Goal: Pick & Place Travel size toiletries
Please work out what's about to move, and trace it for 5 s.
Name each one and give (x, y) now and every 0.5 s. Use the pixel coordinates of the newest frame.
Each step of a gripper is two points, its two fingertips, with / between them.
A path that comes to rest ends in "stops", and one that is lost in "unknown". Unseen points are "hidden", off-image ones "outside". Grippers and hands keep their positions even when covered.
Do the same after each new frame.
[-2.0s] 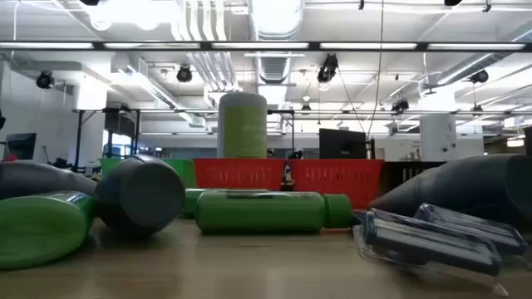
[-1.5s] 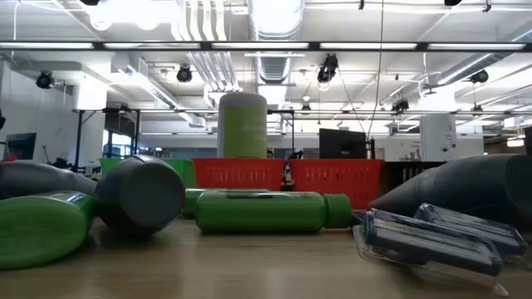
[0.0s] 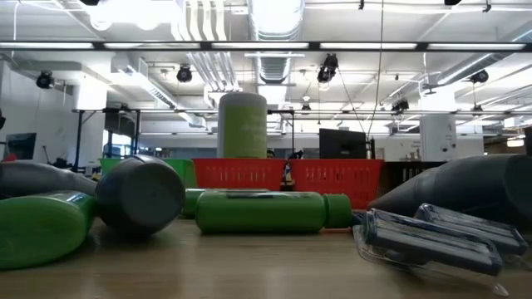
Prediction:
robot's left gripper: outside outside outside outside outside outside (15, 49)/(14, 47) outside (59, 96)/(59, 91) (52, 131)/(68, 115) (24, 159)/(45, 142)
robot's right gripper: outside outside outside outside outside/(322, 14) (291, 26)/(298, 48) (269, 42)/(280, 65) (276, 40)/(289, 68) (280, 39)/(292, 68) (279, 29)/(292, 65) (243, 43)/(268, 85)

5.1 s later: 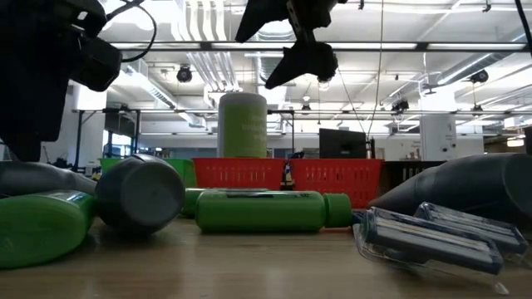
gray bottle: (40, 183) (40, 183) (40, 183) (40, 183) (40, 183) (41, 183) (46, 177) (72, 129) (136, 69) (151, 126) (153, 154)
robot's left gripper: (31, 157)/(50, 137) (61, 162)/(89, 140) (47, 189)/(82, 169) (44, 211)/(77, 199) (39, 218)/(68, 212) (50, 211)/(71, 207) (62, 205)/(80, 200) (76, 142)/(92, 134) (137, 91)/(157, 77) (150, 142)/(171, 133) (150, 167)/(172, 157)
robot's right gripper: (240, 45)/(266, 87) (240, 45)/(266, 88) (240, 46)/(264, 87) (240, 47)/(264, 89) (241, 50)/(263, 87) (241, 46)/(264, 87) (242, 48)/(263, 85) (243, 46)/(265, 87) (261, 4)/(278, 51) (267, 17)/(286, 58) (267, 19)/(287, 59)

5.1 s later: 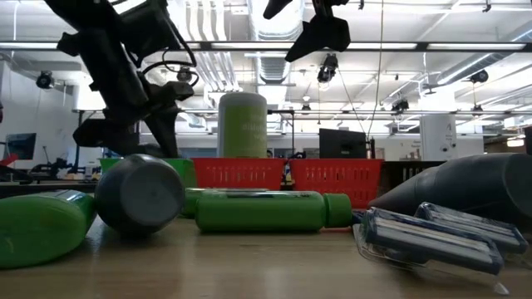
robot's left gripper: (149, 170)/(173, 159) (165, 156)/(191, 141) (189, 105)/(210, 80) (187, 94)/(205, 66) (186, 92)/(201, 63) (184, 93)/(198, 64) (180, 97)/(193, 69) (178, 98)/(190, 70) stops
robot's right gripper: (267, 19)/(286, 59) (270, 22)/(289, 61) (335, 41)/(351, 71) (415, 67)/(443, 93) (402, 81)/(463, 120) (407, 80)/(453, 109) (448, 134)/(473, 141) (491, 127)/outside outside outside outside

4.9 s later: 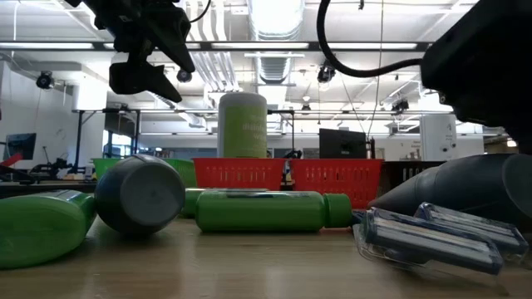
gray bottle: hidden hidden hidden (486, 138) (382, 42) (328, 15) (316, 1) (316, 1) (316, 1) (316, 1) (305, 2)
robot's left gripper: (177, 98)/(190, 71) (177, 98)/(190, 71) (177, 99)/(190, 71) (178, 97)/(191, 69) (210, 46)/outside (234, 21)/outside outside outside outside outside outside
robot's right gripper: outside outside outside (520, 128)/outside (375, 53)/(381, 68) (317, 12)/(321, 34) outside outside outside outside outside

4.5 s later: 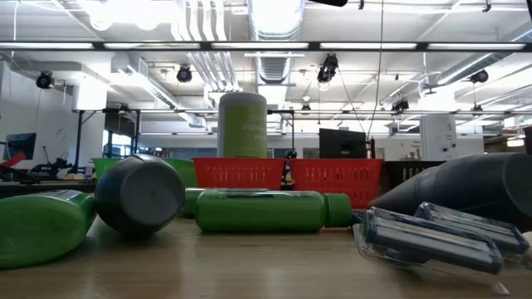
gray bottle: (316, 1) (305, 2) (294, 3) (263, 13) (192, 42) (148, 114) (137, 148) hidden hidden hidden hidden
robot's left gripper: outside outside outside (252, 8)/(249, 14) (184, 37)/(186, 41) (136, 104)/(140, 106) (128, 140)/(131, 143) (130, 143)/(132, 147) (133, 130)/(132, 129) (156, 89)/(150, 83) (148, 70)/(133, 56)
robot's right gripper: outside outside outside outside outside/(334, 4) outside/(336, 5) outside/(335, 6) outside/(336, 7) outside/(336, 6) outside/(337, 6) outside

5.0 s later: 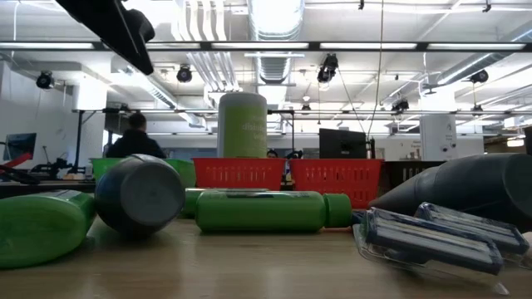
gray bottle: (140, 195) (140, 195) (140, 195) (140, 195) (140, 195) (140, 195) (140, 195) (148, 195) (150, 157) (151, 109) (152, 61)
flat green bottle: (40, 228) (40, 228) (40, 228) (40, 228) (40, 228) (40, 228) (40, 228) (32, 226) (29, 225) stops
blue razor with clear cover: (427, 242) (427, 242) (427, 242) (427, 242) (427, 242) (427, 242) (427, 242) (427, 242) (434, 241) (442, 241) (451, 241)
robot's left gripper: (148, 70)/(133, 56) (119, 70)/(59, 57) (142, 112)/(85, 110) (155, 102)/(105, 100) (164, 105)/(118, 103) (176, 103)/(135, 100) (165, 140)/(97, 136) (171, 185)/(97, 194) (173, 201)/(116, 210) (192, 124)/(152, 124) (158, 73)/(163, 65)
robot's right gripper: outside outside/(369, 11) outside/(404, 15) outside outside/(405, 13) outside outside outside outside outside outside

